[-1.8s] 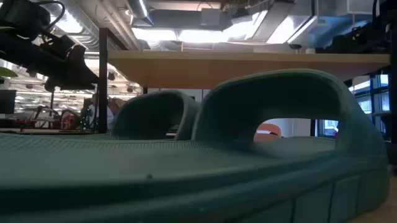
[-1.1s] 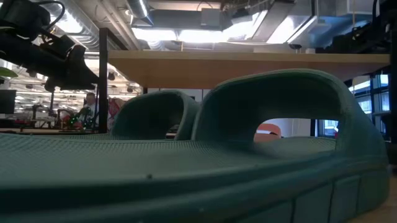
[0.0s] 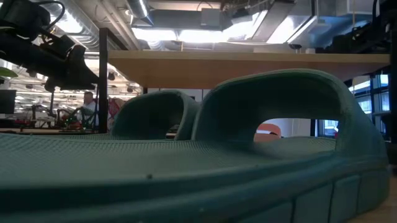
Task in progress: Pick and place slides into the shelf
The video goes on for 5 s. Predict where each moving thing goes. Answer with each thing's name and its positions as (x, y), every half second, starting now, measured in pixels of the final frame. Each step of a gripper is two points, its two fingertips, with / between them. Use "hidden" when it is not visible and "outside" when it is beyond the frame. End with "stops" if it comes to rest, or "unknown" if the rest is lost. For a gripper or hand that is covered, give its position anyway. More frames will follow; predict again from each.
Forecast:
robot's left gripper: (95, 88)/(102, 84) (95, 88)/(102, 84) (95, 88)/(102, 84) (95, 87)/(102, 83) (95, 87)/(102, 82) (104, 71)/(108, 64) outside outside outside (193, 23)/(178, 33) (180, 100)/(157, 124)
robot's right gripper: (304, 55)/(309, 64) (304, 55)/(309, 64) (304, 55)/(309, 64) (304, 54)/(309, 64) (304, 54)/(310, 65) (304, 53)/(310, 65) (304, 54)/(310, 65) (304, 59)/(310, 70) (303, 66)/(310, 76) stops

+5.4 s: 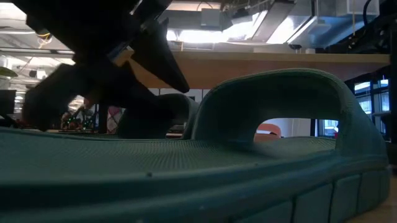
green slide sandal: (124, 127) (123, 126) (122, 125) (94, 92) (127, 39) (158, 18) (185, 6) (161, 16) (144, 26) (144, 35) (145, 37)
robot's left gripper: (187, 92)/(174, 117) (183, 102)/(175, 119) (179, 111)/(178, 112) (171, 87)/(171, 87) outside outside outside (168, 10)/(168, 10) (165, 43)/(165, 43) (166, 50)/(166, 52) (169, 48)/(168, 55)

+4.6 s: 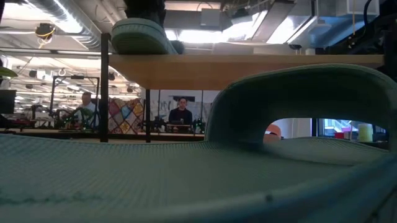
green slide sandal: (212, 157) (212, 157) (212, 157) (212, 157) (212, 157) (212, 157) (212, 157) (212, 158) (211, 159) (207, 154) (239, 37)
robot's left gripper: (166, 51)/(166, 53) (169, 47)/(168, 55) (166, 37)/(166, 43) outside outside (253, 14)/(244, 17) (289, 26)/(279, 47) (281, 57)/(268, 85) (286, 100)/(276, 133) (283, 113)/(283, 114) (250, 21)/(250, 21)

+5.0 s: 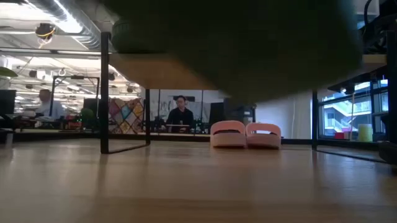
green slide sandal: (239, 37) (232, 30) (225, 22) (219, 19) (212, 27) (207, 34) stops
robot's left gripper: (250, 21)/(250, 21) outside (214, 8)/(214, 8) (209, 28)/(209, 28) (211, 37)/(211, 37) (209, 49)/(209, 50) (208, 48)/(209, 50) (208, 47)/(210, 52) (218, 16)/(222, 19) outside outside
robot's right gripper: (303, 67)/(310, 75) (303, 67)/(310, 75) (303, 66)/(310, 75) (303, 66)/(310, 76) (303, 66)/(310, 76) (303, 66)/(310, 76) (303, 66)/(310, 76) (303, 66)/(310, 76) (303, 67)/(310, 76) (303, 61)/(309, 71) outside

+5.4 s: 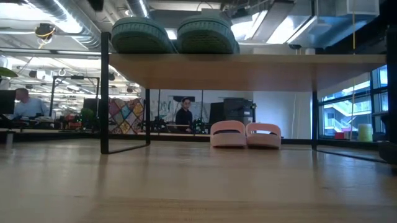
black slide sandal: (391, 152) (391, 152) (391, 152) (391, 152) (391, 152) (392, 152) (393, 152) hidden (372, 132) (335, 110) (319, 101)
robot's left gripper: outside (122, 2)/outside (121, 5)/outside (122, 6)/outside (122, 9)/outside (122, 9)/outside (122, 8)/outside (122, 8)/outside (122, 8)/outside (122, 8)/outside (122, 14)/(118, 4)
robot's right gripper: outside outside outside outside outside outside outside outside (392, 78)/(390, 77) (292, 91)/(291, 91) (259, 98)/(258, 97)

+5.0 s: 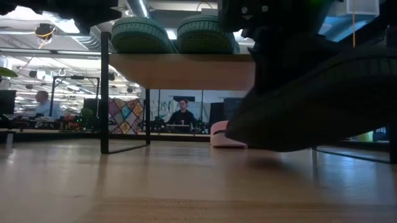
black slide sandal: (319, 101) (320, 117) (321, 133) (322, 148) (321, 148) (321, 148) (321, 148) (321, 148) (305, 146) (288, 143) (280, 141)
robot's left gripper: (122, 14)/(118, 4) (121, 16)/(118, 6) (121, 16)/(118, 6) (121, 16)/(118, 6) (114, 38)/(109, 27) (94, 22)/(77, 1) (93, 21)/(76, 0) (93, 21)/(76, 0) (92, 23)/(76, 3) (91, 26)/(75, 5) (89, 32)/(73, 13)
robot's right gripper: (259, 98)/(258, 97) (262, 102)/(259, 97) (264, 105)/(261, 99) (280, 113)/(268, 102) (254, 43)/(248, 46) outside outside outside outside/(391, 199) (392, 184)/(337, 185) (350, 183)/(321, 179)

